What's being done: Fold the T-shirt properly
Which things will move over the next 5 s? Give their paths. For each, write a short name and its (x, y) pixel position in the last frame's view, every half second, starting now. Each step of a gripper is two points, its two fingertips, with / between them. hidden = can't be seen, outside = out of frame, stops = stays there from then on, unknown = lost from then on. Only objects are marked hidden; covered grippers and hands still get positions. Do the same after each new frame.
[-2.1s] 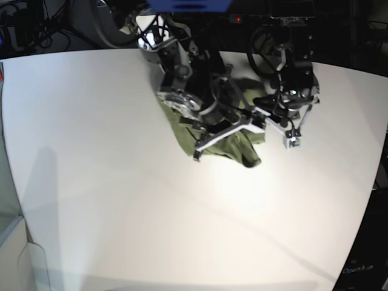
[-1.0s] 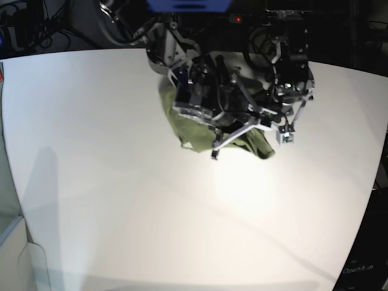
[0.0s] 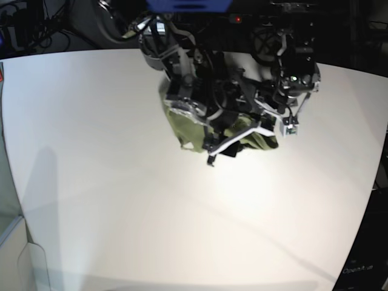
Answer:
robot's left gripper: (271, 106)/(270, 106) (294, 100)/(293, 100) (300, 104)/(299, 104) (274, 119)/(273, 119) (263, 128)/(262, 128) (259, 135)/(259, 134) (258, 137)/(257, 137) (264, 132)/(264, 132) (289, 137)/(288, 137) (278, 93)/(278, 93) (266, 104)/(266, 103)
robot's right gripper: (254, 117)/(244, 144) (217, 138)/(214, 143) (199, 137)/(199, 138) (205, 130)/(204, 131) (204, 139)/(204, 140) (204, 135)/(203, 135) (177, 137)/(176, 137) (160, 148)/(159, 149) (158, 140)/(157, 141) (149, 141)/(149, 142) (149, 138)/(149, 139)

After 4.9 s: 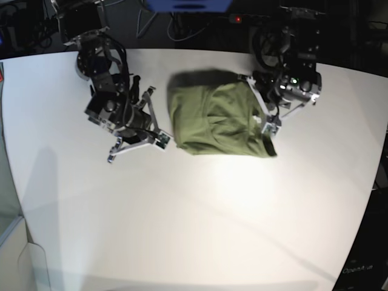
olive green T-shirt: (219, 119) (208, 132) (204, 138) (204, 138) (204, 138) (200, 138) (195, 139) stops
robot's left gripper: (267, 95)/(267, 95) (253, 140)/(252, 140) (290, 157)/(289, 157) (269, 136)/(269, 136) (257, 150)/(257, 150) (233, 175)/(233, 175) (252, 202)/(252, 202) (243, 172)/(242, 172) (229, 175)/(229, 174) (220, 180)/(219, 180) (220, 180)/(220, 180)
robot's right gripper: (149, 138)/(149, 139) (146, 131)/(146, 131) (141, 138)/(140, 139) (138, 155)/(137, 156) (159, 136)/(158, 137) (168, 109)/(167, 109) (158, 101)/(157, 101) (154, 111)/(154, 112) (155, 117)/(154, 118) (167, 127)/(166, 128) (179, 134)/(178, 135)

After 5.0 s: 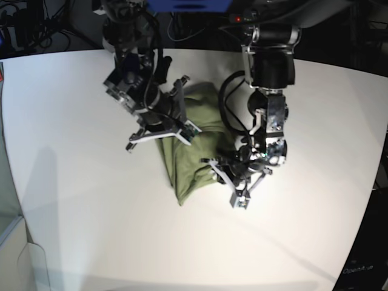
robot's left gripper: (220, 180)/(220, 180) (225, 181)/(225, 181) (219, 183)/(219, 183) (217, 187)/(216, 187) (229, 218)/(228, 218) (284, 158)/(284, 158) (297, 102)/(297, 102) (291, 68)/(291, 67) (261, 13)/(260, 12) outside (248, 21)/(247, 21)
robot's right gripper: (179, 134)/(178, 135) (179, 129)/(178, 130) (164, 131)/(163, 132) (155, 126)/(155, 127) (144, 124)/(144, 125) (114, 115)/(113, 116) (83, 79)/(83, 79) (66, 40)/(66, 40) (78, 2)/(77, 2) outside (112, 2)/(111, 2)

